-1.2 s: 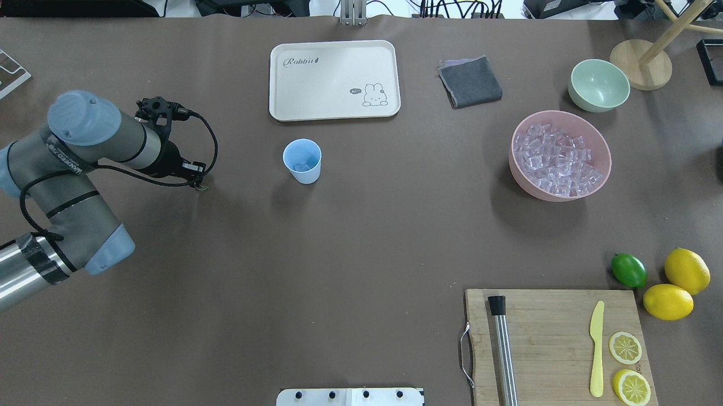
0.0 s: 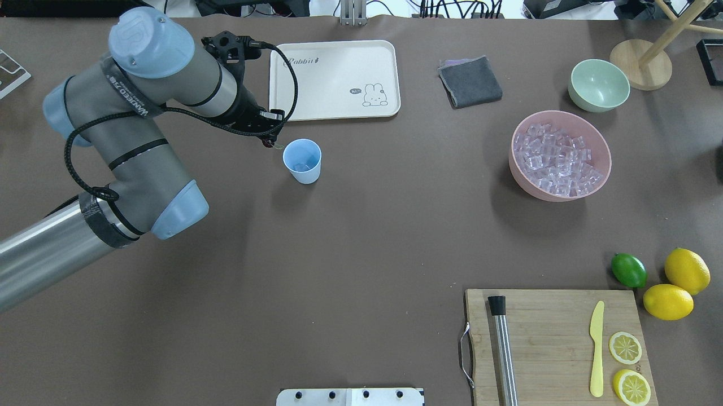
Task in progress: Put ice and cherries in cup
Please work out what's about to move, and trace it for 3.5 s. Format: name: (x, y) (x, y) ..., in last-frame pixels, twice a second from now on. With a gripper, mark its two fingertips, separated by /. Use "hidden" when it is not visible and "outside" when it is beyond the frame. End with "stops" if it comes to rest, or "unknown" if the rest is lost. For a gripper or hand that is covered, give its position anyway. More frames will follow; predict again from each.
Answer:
dark cherry pair: (270, 143) (290, 149) (297, 157) (304, 161) stops
robot gripper: (268, 145)/(272, 141) (287, 151)/(292, 147) (291, 152)/(297, 146) (286, 136)/(292, 128) outside outside outside outside

